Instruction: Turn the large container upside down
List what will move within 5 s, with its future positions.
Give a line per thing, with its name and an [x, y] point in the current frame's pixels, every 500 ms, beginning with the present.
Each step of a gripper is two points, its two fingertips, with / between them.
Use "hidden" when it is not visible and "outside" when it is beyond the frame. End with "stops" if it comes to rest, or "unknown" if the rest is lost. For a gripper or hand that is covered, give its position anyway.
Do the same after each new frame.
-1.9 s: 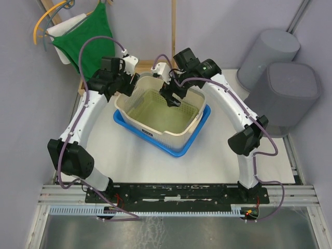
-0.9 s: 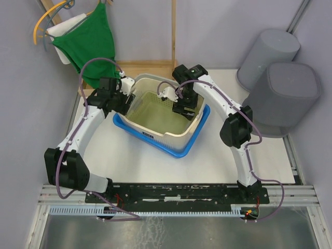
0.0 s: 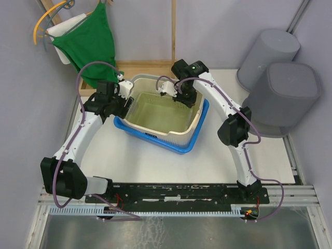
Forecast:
green perforated basket: [161, 113] [161, 113] [161, 113] [161, 113] [161, 113] [161, 113] [161, 114] [161, 113] [162, 112] [162, 111] [159, 95]
large cream laundry basket: [161, 110] [161, 110] [160, 110] [160, 110] [160, 110] [160, 110] [160, 110] [160, 110] [160, 108] [160, 107] [155, 104]
blue plastic tub: [161, 118] [161, 118] [161, 119] [161, 119] [161, 118] [161, 118] [161, 118] [161, 118] [162, 117] [162, 116] [155, 113]
robot's left gripper: [115, 105]/[126, 111] [108, 102]/[120, 108] [109, 104]/[120, 110] [110, 103]/[122, 110] [110, 104]/[122, 111] [115, 107]/[125, 113] [117, 108]/[127, 114] [118, 108]/[128, 113] [118, 108]/[129, 113] [118, 110]/[129, 115] [105, 106]/[117, 112]
robot's right gripper: [190, 107]/[190, 107] [187, 91]/[187, 91] [188, 110]/[189, 103] [189, 119]/[189, 110] [188, 115]/[188, 115] [187, 103]/[187, 102] [172, 110]/[171, 103] [174, 104]/[175, 95] [178, 108]/[178, 103] [179, 101]/[179, 101] [175, 76]/[175, 76]

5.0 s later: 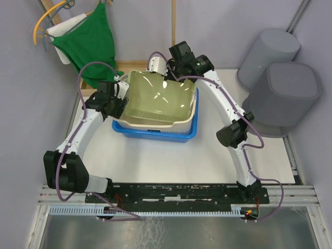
green perforated basket: [160, 98] [147, 67] [144, 39] [182, 58] [207, 85] [213, 94] [210, 97] [209, 100] [208, 104] [208, 107] [211, 106]
large cream laundry basket: [156, 104] [145, 108] [141, 107] [124, 109] [114, 109] stops
blue plastic tub: [156, 113] [145, 115] [141, 116] [125, 118] [115, 118] [112, 119] stops
robot's left gripper: [106, 106]/[117, 112] [94, 107]/[106, 113] [90, 111]/[102, 118] [73, 115]/[86, 121] [58, 109]/[72, 114] [55, 106]/[70, 111] [57, 111]/[73, 116] [59, 115]/[74, 120] stops
robot's right gripper: [175, 76]/[175, 76] [170, 55]/[170, 55] [176, 29]/[176, 29] [201, 48]/[201, 48] [225, 73]/[225, 73] [226, 79]/[226, 79] [221, 95]/[221, 95] [208, 118]/[202, 109] [188, 125]/[188, 108] [195, 114]/[202, 100] [181, 127]/[178, 115]

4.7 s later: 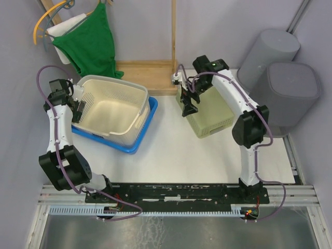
green perforated basket: [208, 108] [214, 105] [220, 101] [224, 99] [224, 98] [223, 93] [221, 85] [220, 81] stops
large cream laundry basket: [112, 109] [112, 109] [112, 109] [113, 109] [117, 110] [118, 110] [118, 110] [118, 112] [123, 125] [126, 133] [124, 129]
blue plastic tub: [112, 119] [112, 119] [112, 119] [114, 119] [117, 119] [119, 119] [119, 119] [120, 121] [127, 134] [131, 142] [129, 137]
robot's left gripper: [60, 117]/[75, 121] [59, 117]/[75, 121] [59, 117]/[75, 121] [60, 118]/[75, 121] [66, 116]/[81, 120] [66, 119]/[82, 121] [66, 121]/[82, 122] [67, 122]/[83, 123] [87, 116]/[87, 116] [89, 116]/[89, 116] [88, 113]/[88, 113]
robot's right gripper: [182, 116]/[180, 103] [188, 123]/[187, 110] [199, 106]/[201, 94] [183, 100]/[187, 82] [227, 146]/[234, 130] [224, 146]/[231, 132] [223, 122]/[232, 110] [217, 120]/[227, 109] [207, 120]/[216, 107] [195, 154]/[187, 134] [165, 142]/[163, 120]

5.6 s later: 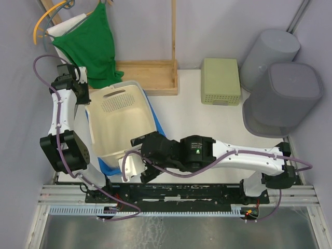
large cream laundry basket: [121, 124] [121, 124] [121, 124] [122, 124] [124, 125] [126, 126] [126, 124] [128, 116] [130, 109] [132, 111] [134, 117]
blue plastic tub: [127, 131] [127, 131] [127, 131] [127, 131] [129, 131] [131, 132] [131, 130] [132, 123] [133, 116] [134, 119] [135, 124]
robot's left gripper: [87, 103]/[87, 103] [87, 103]/[88, 103] [87, 103]/[87, 103] [87, 103]/[87, 103] [87, 103]/[87, 103] [94, 101]/[94, 101] [96, 99]/[96, 99] [101, 88]/[101, 88] [103, 82]/[103, 82] [101, 87]/[101, 87] [93, 96]/[93, 96]
robot's right gripper: [149, 161]/[143, 139] [133, 159]/[127, 142] [133, 154]/[127, 141] [137, 153]/[130, 140] [152, 135]/[157, 112] [179, 116]/[193, 100] [175, 127]/[189, 117] [159, 141]/[172, 142] [150, 131]/[162, 134] [148, 141]/[161, 147] [142, 142]/[156, 146]

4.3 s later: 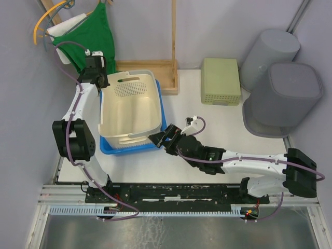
large cream laundry basket: [131, 109] [135, 116] [133, 117] stops
blue plastic tub: [133, 116] [136, 123] [135, 125] stops
robot's left gripper: [102, 84]/[102, 84] [96, 95]/[96, 95] [93, 97]/[93, 97] stops
robot's right gripper: [150, 136]/[162, 141] [144, 141]/[156, 146] [141, 139]/[155, 144] [144, 128]/[156, 135] [146, 136]/[158, 143] [144, 136]/[156, 142] [142, 136]/[155, 143] [142, 138]/[155, 145] [146, 129]/[157, 137] [146, 132]/[158, 140] [144, 137]/[157, 144]

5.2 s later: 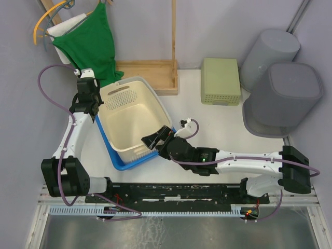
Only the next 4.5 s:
large cream laundry basket: [134, 119] [135, 120] [133, 117] [128, 115] [120, 115] [124, 102] [153, 89] [192, 81] [219, 90] [234, 111]
blue plastic tub: [135, 127] [135, 128] [135, 124] [132, 123] [127, 125] stops
robot's left gripper: [94, 99]/[94, 99] [93, 103]/[93, 102] [92, 97]/[102, 97] [86, 96]/[105, 95] [45, 53]/[72, 51] [40, 55]/[66, 52] [39, 57]/[65, 54] [45, 54]/[70, 53] [50, 56]/[75, 54] [53, 57]/[77, 55]
robot's right gripper: [144, 138]/[156, 145] [144, 133]/[157, 141] [153, 121]/[164, 130] [156, 126]/[160, 129] [147, 114]/[153, 115] [152, 89]/[158, 88] [179, 34]/[186, 32] [234, 49]/[241, 47] [255, 72]/[260, 69] [268, 77]/[271, 75]

